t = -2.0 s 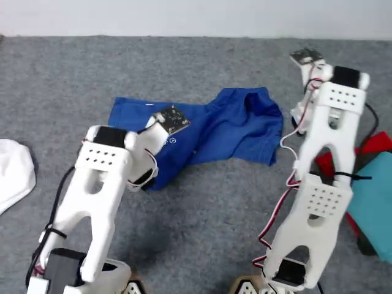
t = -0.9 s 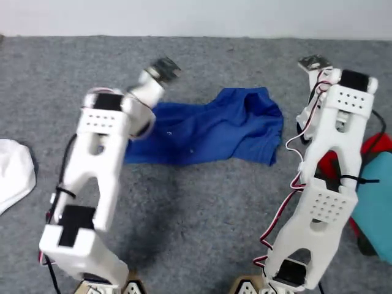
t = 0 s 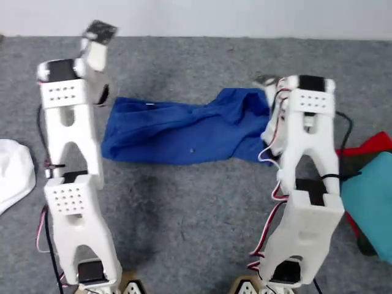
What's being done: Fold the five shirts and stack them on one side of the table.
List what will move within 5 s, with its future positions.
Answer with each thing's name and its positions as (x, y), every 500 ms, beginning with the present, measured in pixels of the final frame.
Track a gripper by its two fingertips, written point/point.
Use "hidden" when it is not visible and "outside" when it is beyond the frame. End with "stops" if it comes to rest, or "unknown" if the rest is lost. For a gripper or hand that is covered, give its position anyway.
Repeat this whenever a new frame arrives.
blue shirt: (196, 130) (196, 130) (196, 130) (196, 129) (196, 131) (198, 140) (199, 158) (201, 175) (202, 182) stops
left gripper: (96, 113)/(108, 116) (100, 143)/(111, 145) (109, 141)/(118, 143) (113, 140)/(118, 142) (113, 146)/(118, 148) (113, 162)/(118, 164) (99, 181)/(105, 183) (84, 200)/(93, 202) (76, 214)/(86, 216) (74, 225)/(84, 226) (71, 231)/(80, 232)
right gripper: (273, 162)/(284, 161) (264, 168)/(274, 167) (246, 158)/(255, 157) (257, 160)/(262, 159) (257, 162)/(262, 161) (260, 180)/(265, 179) (266, 203)/(272, 202) (272, 225)/(280, 224) (265, 222)/(275, 220) (250, 201)/(262, 199) (243, 186)/(249, 184)

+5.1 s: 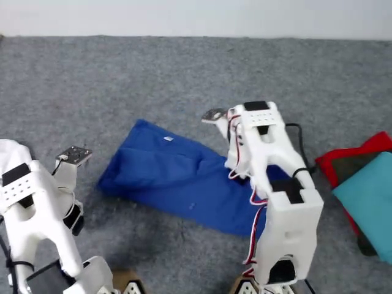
blue shirt: (202, 182) (211, 179) (211, 179) (211, 179) (211, 179) (211, 179) (211, 179) (206, 179) stops
left gripper: (70, 232)/(80, 233) (70, 232)/(80, 233) (100, 188)/(113, 190) (113, 177)/(127, 180) (121, 175)/(135, 178) (127, 177)/(138, 179) (134, 178)/(140, 180) (109, 143)/(115, 145) (130, 130)/(136, 132) (125, 122)/(136, 122) (127, 126)/(139, 125)
right gripper: (242, 183)/(247, 182) (252, 154)/(257, 153) (256, 154)/(262, 154) (264, 155)/(270, 155) (273, 157)/(280, 156) (272, 160)/(279, 160) (271, 164)/(277, 163) stops

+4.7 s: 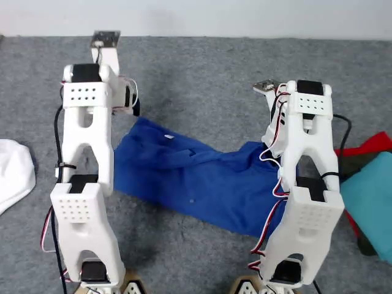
left gripper: (123, 119)/(137, 118) (130, 130)/(141, 130) (138, 141)/(146, 142) (145, 153)/(151, 154) (142, 147)/(151, 148) (139, 141)/(151, 143) (134, 136)/(148, 138) (116, 135)/(130, 135) (98, 134)/(112, 133) (83, 141)/(98, 138) (82, 162)/(95, 159)
right gripper: (271, 164)/(277, 163) (271, 164)/(277, 163) (271, 164)/(277, 163) (271, 164)/(277, 163) (261, 161)/(268, 161) (251, 159)/(258, 158) (245, 158)/(253, 157) (256, 160)/(264, 159) (267, 162)/(275, 162) (275, 165)/(283, 164) (263, 179)/(272, 178)

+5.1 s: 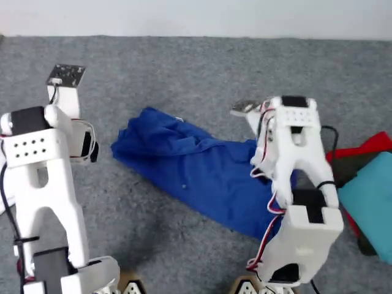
left gripper: (82, 165)/(95, 162) (82, 168)/(95, 165) (82, 168)/(95, 165) (82, 168)/(95, 165) (83, 171)/(96, 169) (83, 173)/(96, 171) (83, 173)/(96, 171) (83, 173)/(96, 171) (83, 174)/(96, 171) (83, 176)/(96, 174) (83, 182)/(96, 180)
right gripper: (260, 183)/(269, 181) (254, 187)/(263, 184) (255, 186)/(262, 183) (252, 196)/(259, 193) (252, 196)/(260, 192) (255, 179)/(263, 175) (259, 167)/(268, 163) (263, 159)/(271, 155) (264, 155)/(270, 152) (264, 156)/(268, 154) (261, 161)/(266, 158)

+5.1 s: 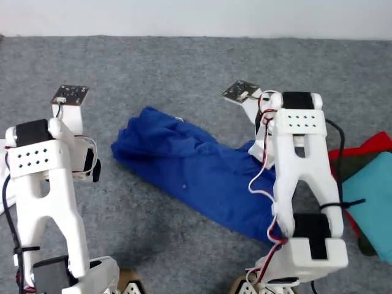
left gripper: (83, 183)/(96, 181) (83, 183)/(96, 181) (83, 183)/(96, 181) (85, 168)/(99, 165) (107, 156)/(123, 155) (115, 153)/(140, 152) (120, 152)/(141, 151) (124, 138)/(131, 138) (130, 123)/(137, 122) (130, 112)/(141, 109) (132, 120)/(145, 118)
right gripper: (260, 162)/(265, 159) (270, 182)/(275, 179) (274, 176)/(280, 173) (274, 163)/(282, 160) (274, 166)/(282, 163) (274, 166)/(282, 163) (274, 166)/(282, 163) (274, 166)/(282, 163) (273, 166)/(281, 163) (268, 167)/(276, 164) (251, 172)/(260, 168)

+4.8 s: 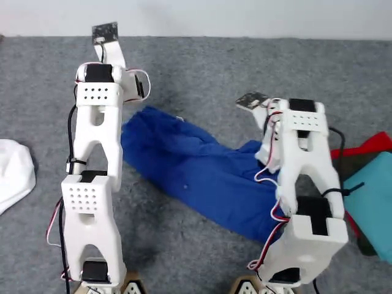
blue shirt: (210, 176) (210, 176) (209, 176) (208, 174) (207, 173) (207, 173) (207, 172) (205, 165) (204, 164) (196, 164) (178, 167)
left gripper: (127, 108)/(140, 104) (140, 138)/(153, 138) (149, 124)/(156, 125) (135, 106)/(145, 104) (114, 115)/(128, 112) (110, 144)/(127, 143) (119, 164)/(140, 157) (124, 143)/(138, 135) (130, 135)/(138, 131) (119, 141)/(125, 139) (89, 164)/(95, 162)
right gripper: (262, 169)/(271, 166) (235, 176)/(244, 172) (247, 175)/(255, 171) (248, 176)/(256, 172) (247, 178)/(255, 174) (245, 184)/(253, 180) (246, 194)/(254, 191) (247, 203)/(255, 199) stops

